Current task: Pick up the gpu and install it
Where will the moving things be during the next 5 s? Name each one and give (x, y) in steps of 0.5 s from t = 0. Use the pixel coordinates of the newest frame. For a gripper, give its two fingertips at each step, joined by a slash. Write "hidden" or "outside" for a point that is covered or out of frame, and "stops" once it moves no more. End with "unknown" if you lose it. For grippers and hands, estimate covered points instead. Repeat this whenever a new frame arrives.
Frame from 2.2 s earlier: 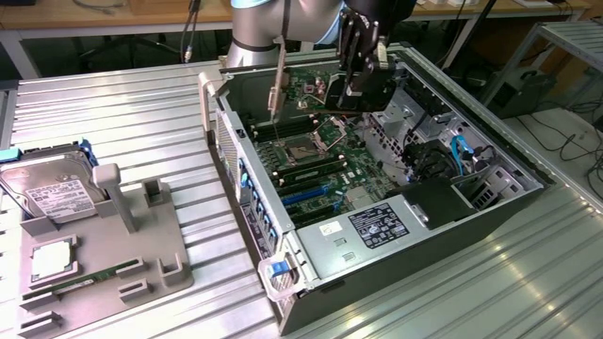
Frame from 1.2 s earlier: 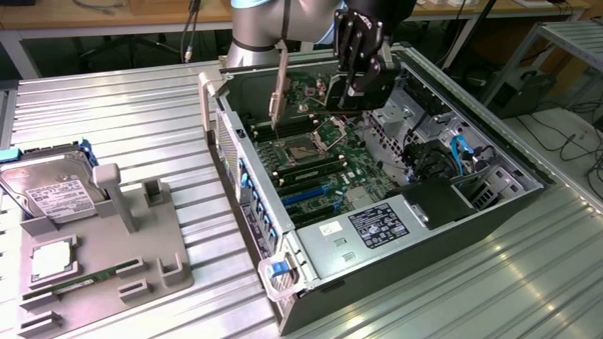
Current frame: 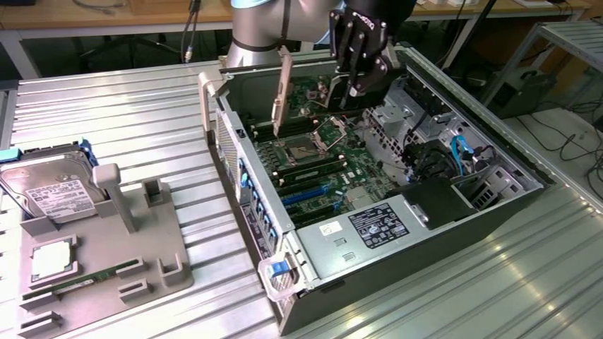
green graphics card with metal bracket: (334, 92) (334, 95) (333, 96) (331, 100) (330, 105) (329, 107) (328, 109) (327, 112) (326, 116) (325, 119) (323, 121)
gripper: (340, 98)/(347, 106) (340, 98)/(347, 106) (338, 99)/(345, 107) (336, 103)/(343, 111) (335, 107)/(342, 115) (335, 109)/(341, 117) (334, 111)/(341, 119) (333, 114)/(339, 122) (332, 116)/(338, 124) (330, 120)/(336, 128) (329, 122)/(336, 130)

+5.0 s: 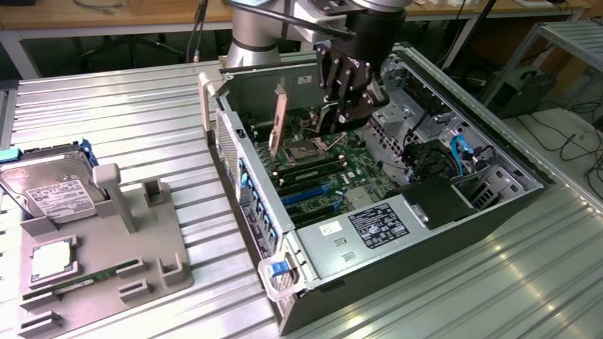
green graphics card with metal bracket: (323, 121) (323, 123) (322, 125) (321, 126) (320, 128) (320, 130) (319, 133) (318, 136) (317, 138) stops
gripper: (329, 122)/(336, 130) (329, 124)/(335, 132) (329, 125)/(335, 133) (328, 126)/(334, 134) (327, 128)/(333, 136) (326, 129)/(333, 137) (324, 133)/(330, 141) (322, 137)/(328, 145) (322, 140)/(328, 148) stops

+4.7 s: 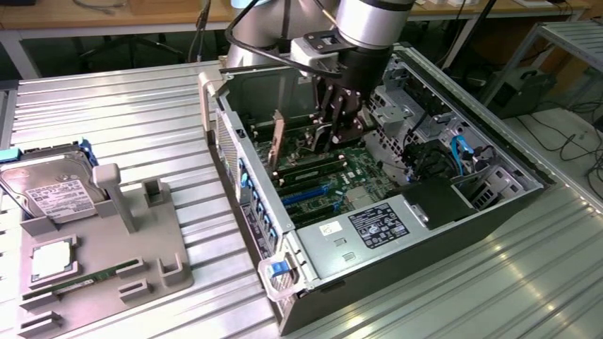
green graphics card with metal bracket: (318, 141) (317, 144) (317, 146) (318, 148) (318, 150) (317, 153) (317, 156) (316, 159) (311, 161) (308, 164) (307, 166)
gripper: (324, 141)/(330, 149) (323, 145)/(328, 153) (325, 145)/(330, 153) (325, 148)/(331, 155) (326, 149)/(332, 157) (326, 153)/(331, 161) (326, 155)/(331, 163) (324, 158)/(329, 166) (321, 160)/(326, 168) (319, 164)/(324, 172) (317, 166)/(322, 174)

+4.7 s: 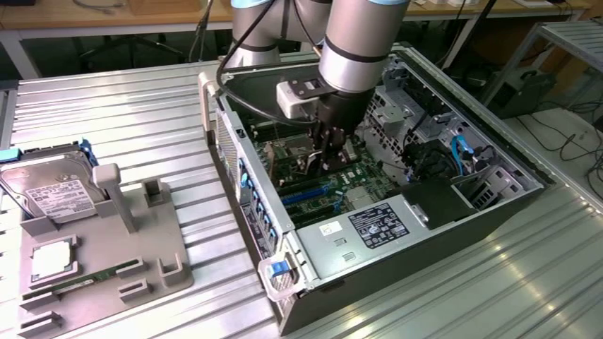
green graphics card with metal bracket: (307, 165) (307, 167) (307, 168) (307, 171) (306, 173) (305, 174) (304, 176) (302, 178) stops
gripper: (318, 165)/(322, 173) (317, 167)/(322, 175) (316, 169)/(321, 177) (316, 172)/(321, 180) (316, 174)/(321, 183) (315, 176)/(320, 184) (315, 177)/(319, 186) (312, 179)/(316, 188) stops

